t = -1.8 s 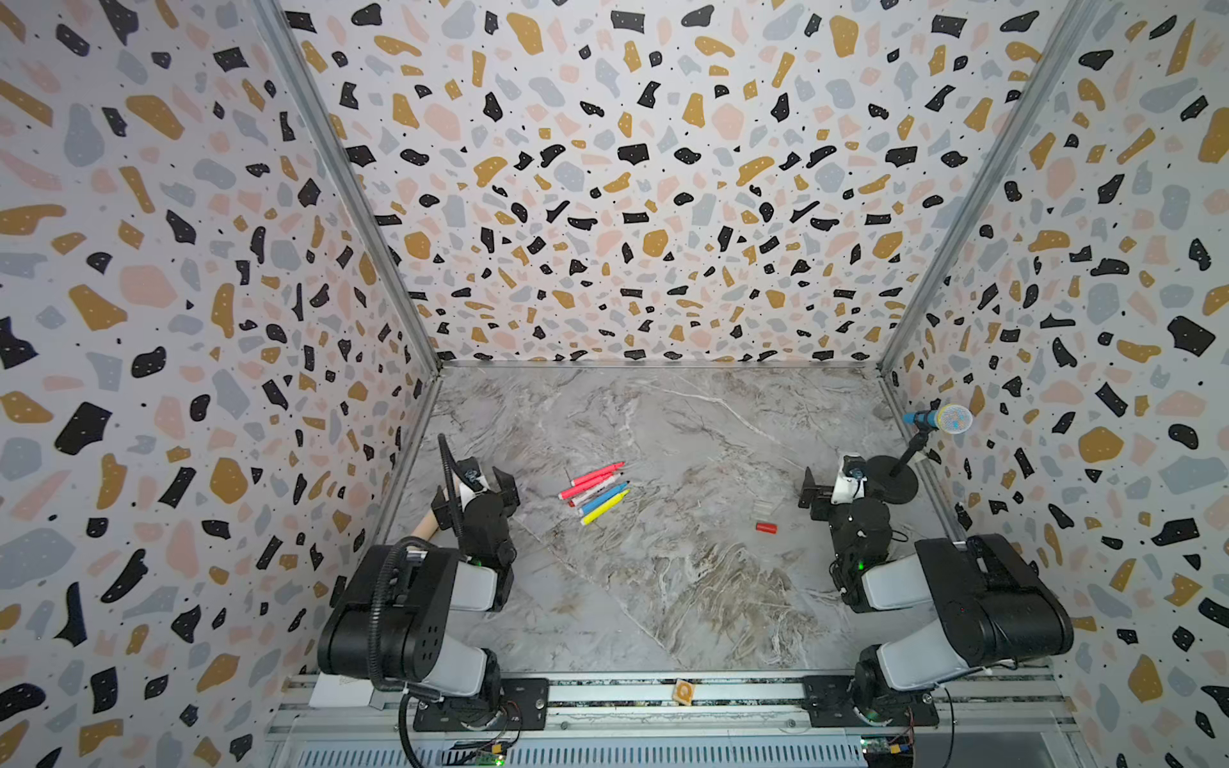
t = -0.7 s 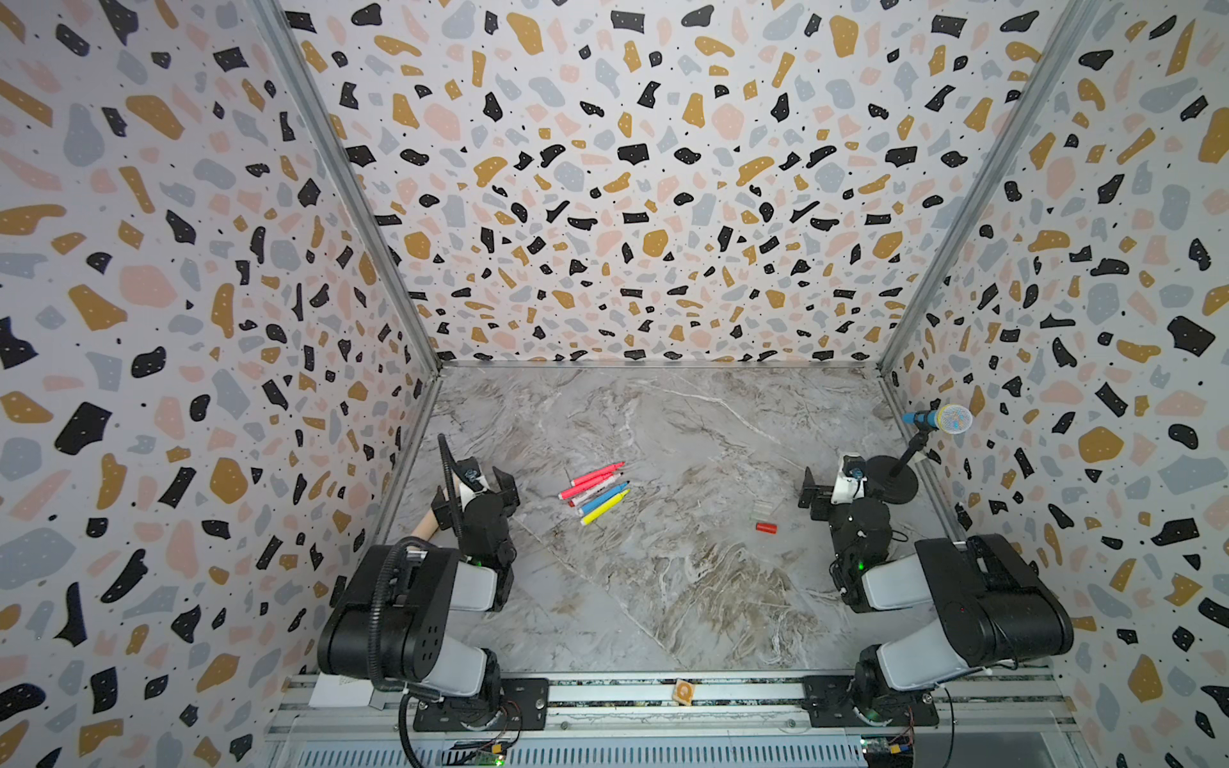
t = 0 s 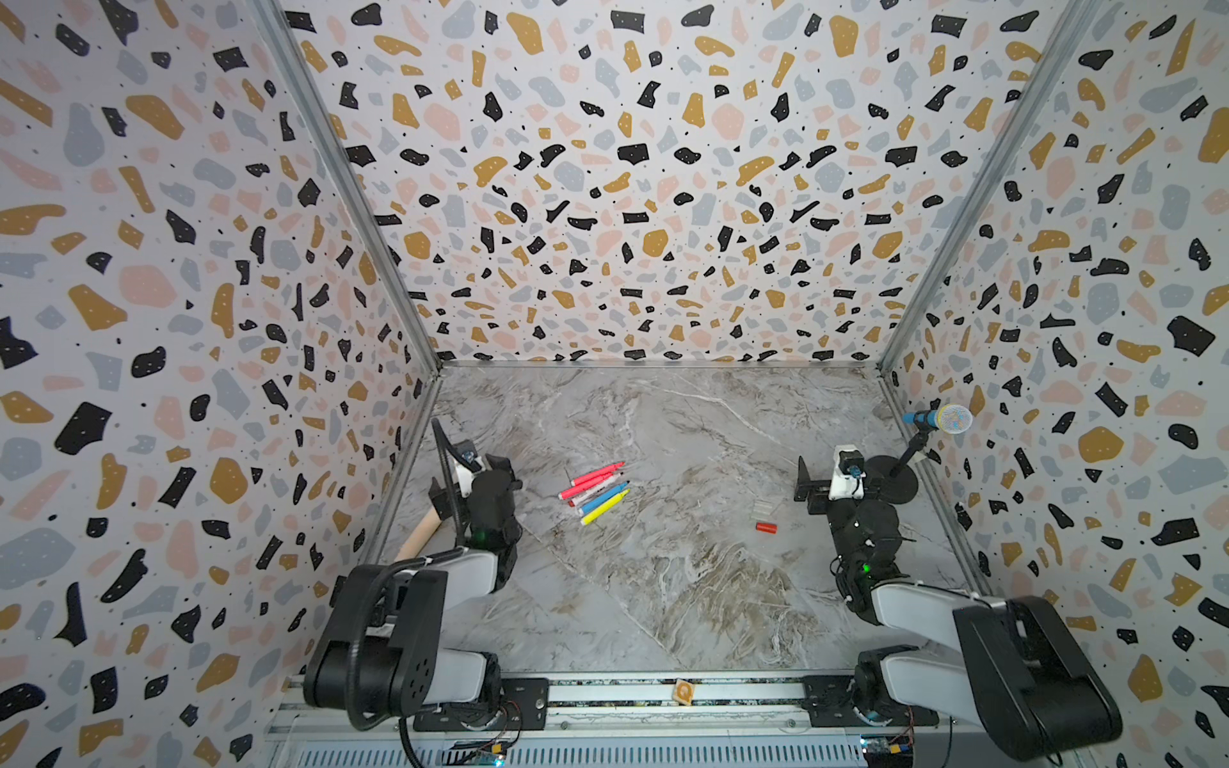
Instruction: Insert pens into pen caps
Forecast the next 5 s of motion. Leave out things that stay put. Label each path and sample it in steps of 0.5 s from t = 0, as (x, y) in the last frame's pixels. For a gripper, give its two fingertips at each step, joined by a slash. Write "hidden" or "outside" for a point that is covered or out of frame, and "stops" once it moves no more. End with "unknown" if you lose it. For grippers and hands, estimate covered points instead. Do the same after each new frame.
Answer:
yellow highlighter pen: (605, 507) (605, 507) (605, 507) (605, 507) (605, 507) (605, 507) hidden hidden (653, 510) (658, 512) (661, 519)
left gripper: (453, 467)/(509, 463) (515, 479)/(552, 484) (576, 492)/(595, 504) (604, 497)/(614, 513) (608, 497)/(617, 513) (613, 497)/(620, 513) (629, 505)/(636, 519) (645, 513)/(651, 524) (645, 518)/(655, 524) (649, 522)/(658, 528) (655, 525)/(666, 534)
right gripper: (801, 457)/(858, 459) (780, 469)/(825, 485) (759, 481)/(791, 512) (747, 489)/(775, 524) (741, 494)/(771, 528) (735, 499)/(766, 532) (738, 496)/(768, 531) (740, 497)/(769, 533) (699, 514)/(721, 542) (657, 509)/(667, 528) (653, 508)/(663, 522)

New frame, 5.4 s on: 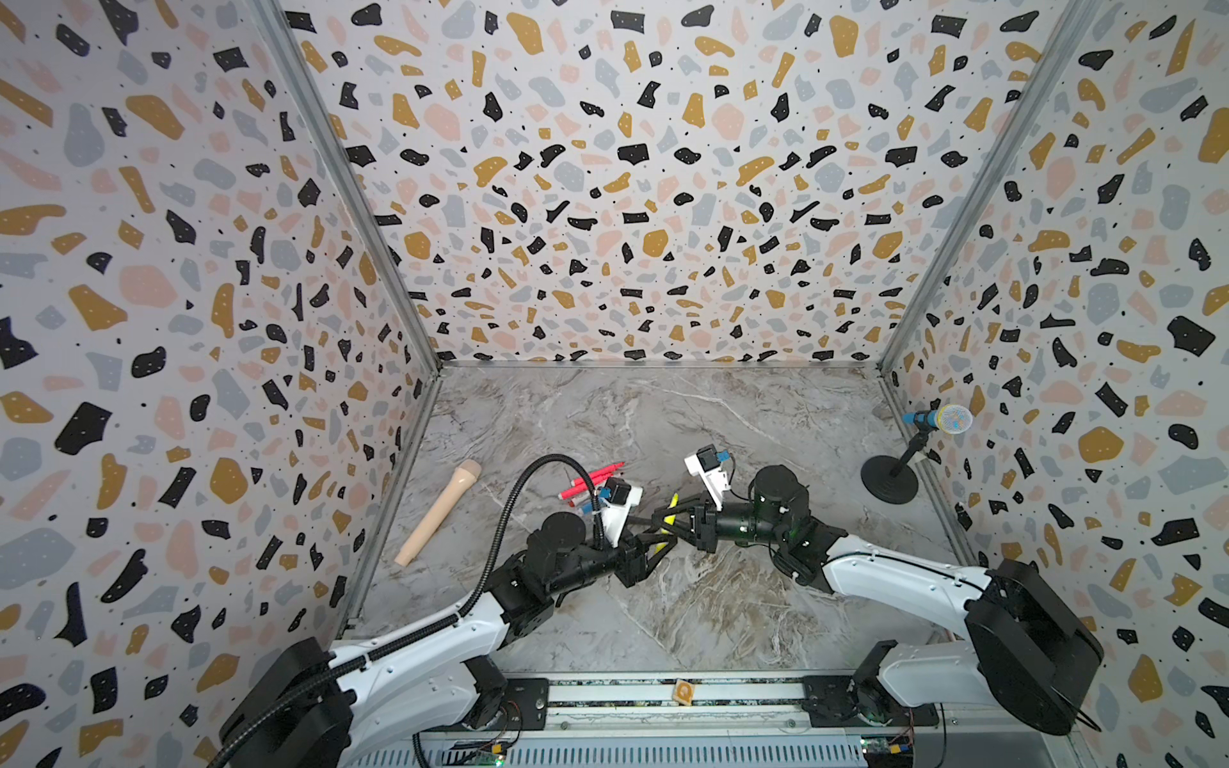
yellow highlighter pen: (663, 524) (663, 526) (661, 524) (654, 519) (645, 519) (642, 521) stops
left gripper: (661, 532)/(674, 543) (661, 532)/(676, 543) (661, 529)/(676, 540) (653, 527)/(668, 535) (643, 527)/(658, 534) (640, 529)/(655, 537) stops
right gripper: (653, 516)/(664, 530) (651, 515)/(664, 530) (659, 510)/(669, 525) (707, 491)/(718, 512) (754, 487)/(767, 508) (750, 496)/(761, 513) (740, 498)/(750, 514) (727, 500)/(737, 516) (726, 502)/(736, 518) (722, 506)/(732, 521) (709, 513)/(722, 528)

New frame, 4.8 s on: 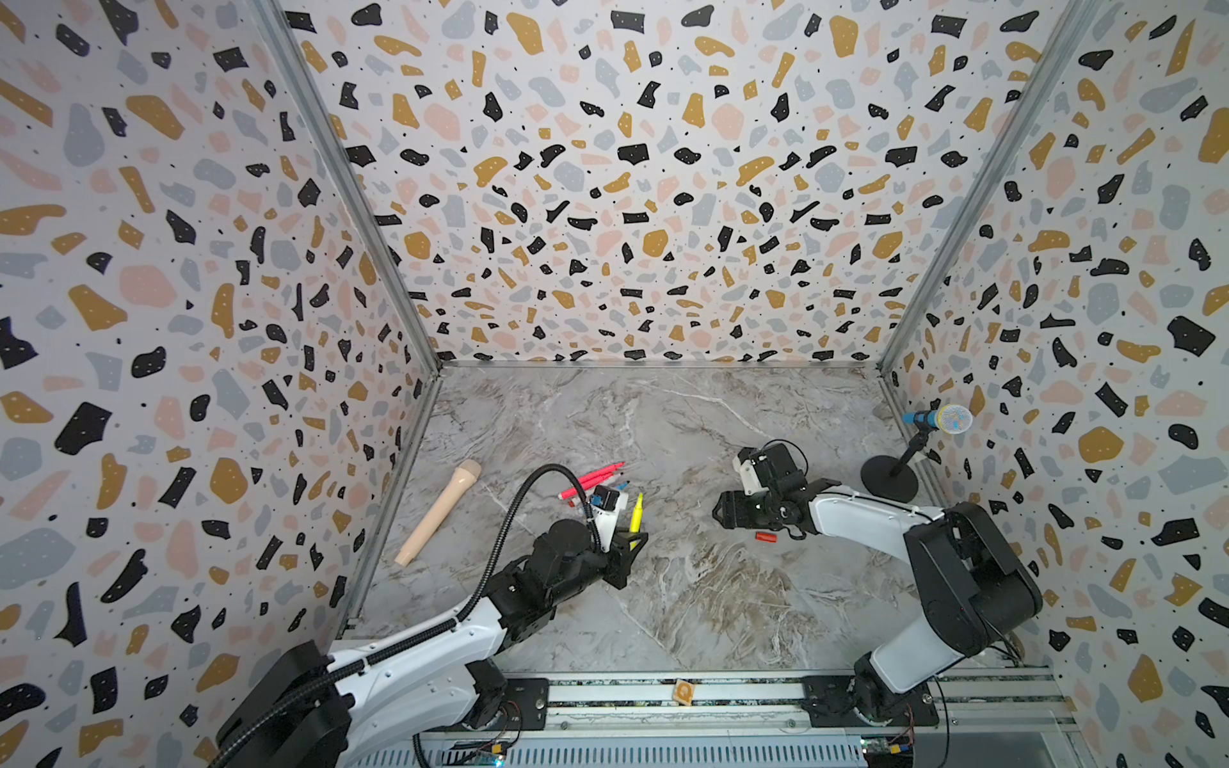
yellow highlighter pen: (636, 522) (632, 522) (630, 522) (628, 524) (628, 524) (627, 523) (626, 522) (628, 524) (628, 524) (628, 526) (649, 548)
left gripper: (634, 532)/(647, 538) (630, 532)/(643, 538) (628, 532)/(642, 538) (626, 534)/(639, 538) (626, 533)/(639, 537) (625, 533)/(638, 536) (624, 532)/(638, 536) (626, 534)/(639, 539) (626, 534)/(639, 540) (626, 536)/(641, 540) (649, 557)/(665, 561)
right gripper: (712, 511)/(724, 526) (705, 516)/(718, 532) (703, 508)/(715, 524) (692, 509)/(704, 524) (682, 511)/(695, 527) (687, 508)/(699, 524) (696, 504)/(707, 519) (702, 512)/(712, 526) (696, 516)/(705, 530) (693, 508)/(703, 523) (675, 475)/(678, 483)

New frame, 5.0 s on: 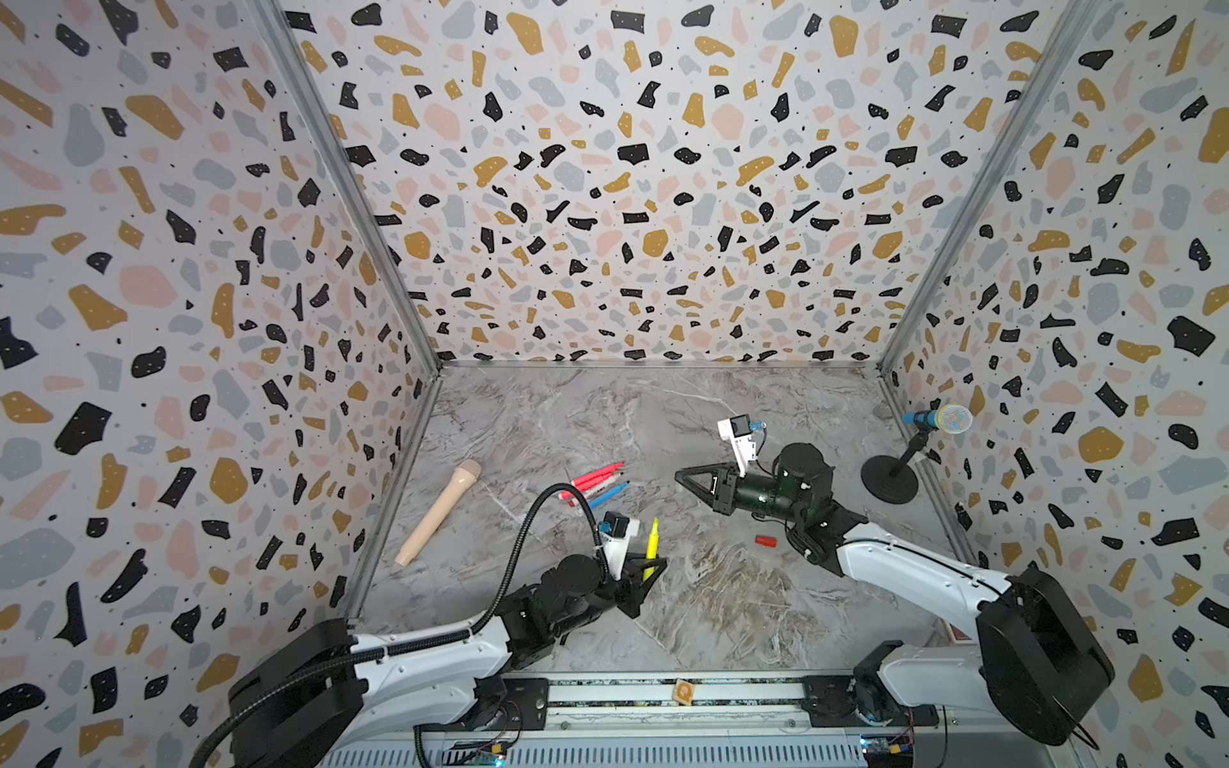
translucent pen cap: (678, 478) (670, 480) (666, 486) (663, 486) (661, 488) (662, 498) (661, 509) (659, 521) (657, 533) stops
right gripper: (674, 472)/(676, 480) (668, 475)/(670, 482) (663, 482)/(664, 490) (659, 481)/(661, 488) (657, 483)/(659, 490) (658, 492)/(660, 500) (657, 502)/(659, 509) (654, 513)/(656, 521) (651, 525)/(653, 533) stops

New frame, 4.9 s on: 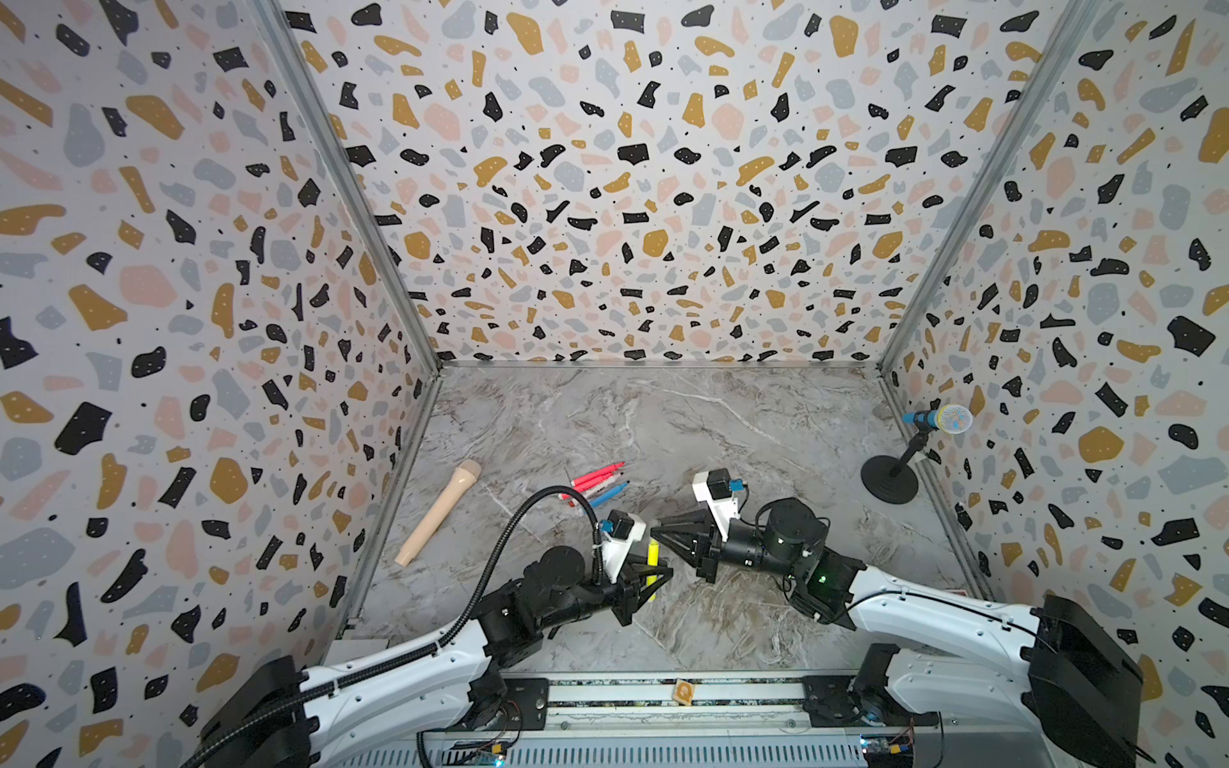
yellow highlighter pen: (651, 561) (649, 564) (618, 490) (628, 499) (640, 513) (652, 527) (664, 541) stops
translucent pen cap: (655, 534) (649, 534) (597, 465) (613, 470) (628, 483) (643, 496) (659, 509) (655, 509) (655, 511) hidden (680, 507)
left gripper: (655, 564)/(672, 570) (651, 568)/(668, 574) (630, 478)/(645, 488) (639, 493)/(655, 499) (649, 508)/(665, 515) (659, 523)/(675, 530) (668, 538)/(686, 545) stops
right gripper: (651, 526)/(653, 534) (645, 528)/(647, 536) (672, 636)/(678, 643) (689, 553)/(686, 572) (679, 534)/(677, 550) (669, 516)/(669, 527) (659, 497)/(661, 505) (659, 499)/(661, 518) (653, 505)/(653, 532) (647, 516)/(649, 536) (662, 522)/(663, 534)

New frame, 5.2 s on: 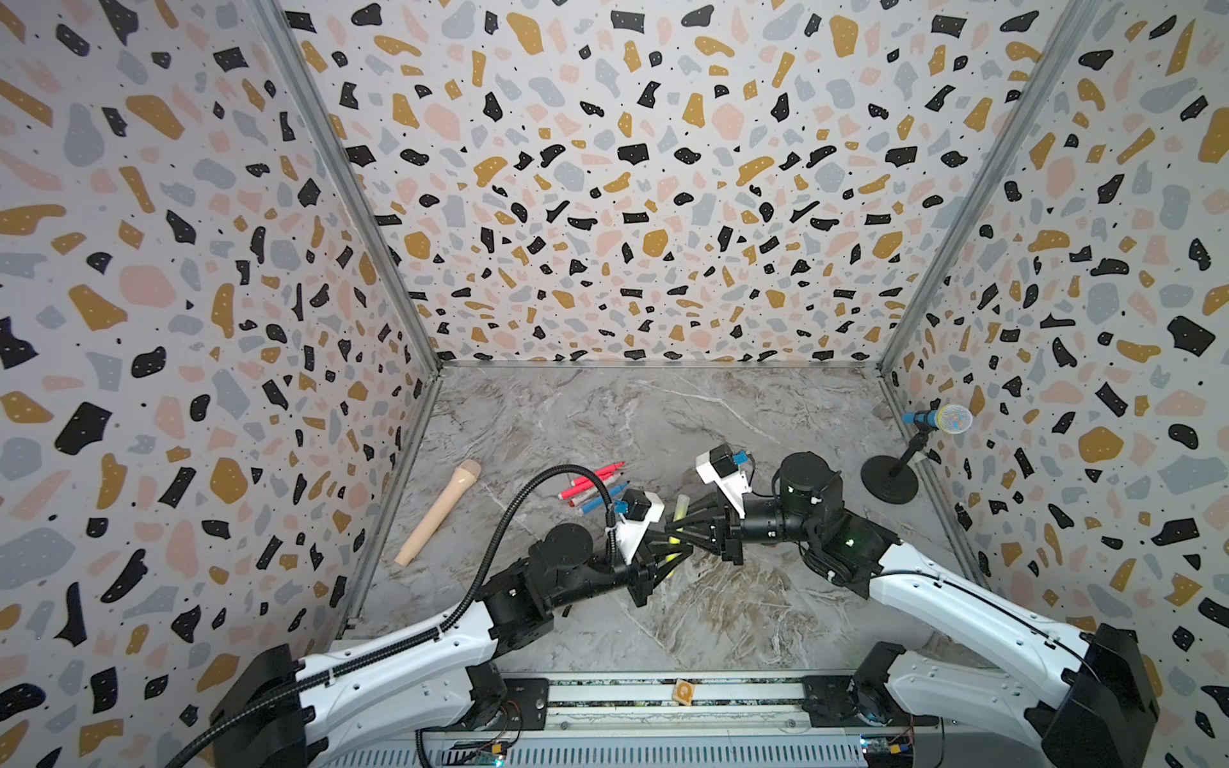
yellow highlighter pen: (672, 541) (672, 538) (673, 539) (674, 539) (674, 544) (673, 554) (672, 565) (672, 567) (673, 564) (675, 545) (676, 526)
translucent pen cap: (680, 507) (680, 503) (680, 504) (680, 505) (680, 511) (680, 521) (680, 530) (681, 533) (682, 529) (682, 509) (680, 488)
left gripper: (674, 541)/(691, 549) (673, 539)/(690, 547) (674, 538)/(692, 546) (676, 538)/(693, 545) (676, 547)/(693, 553) (678, 554)/(692, 562) (680, 559)/(692, 570) (680, 561)/(693, 572) (680, 556)/(694, 568) (682, 537)/(695, 547) (682, 516)/(695, 524)
right gripper: (668, 524)/(670, 534) (668, 517)/(669, 530) (665, 499)/(667, 517) (662, 483)/(664, 504) (662, 497)/(665, 508) (664, 504)/(666, 514) (664, 509)/(666, 519) (666, 511)/(668, 521) (668, 509)/(669, 519) (679, 484)/(676, 509) (699, 453)/(689, 503)

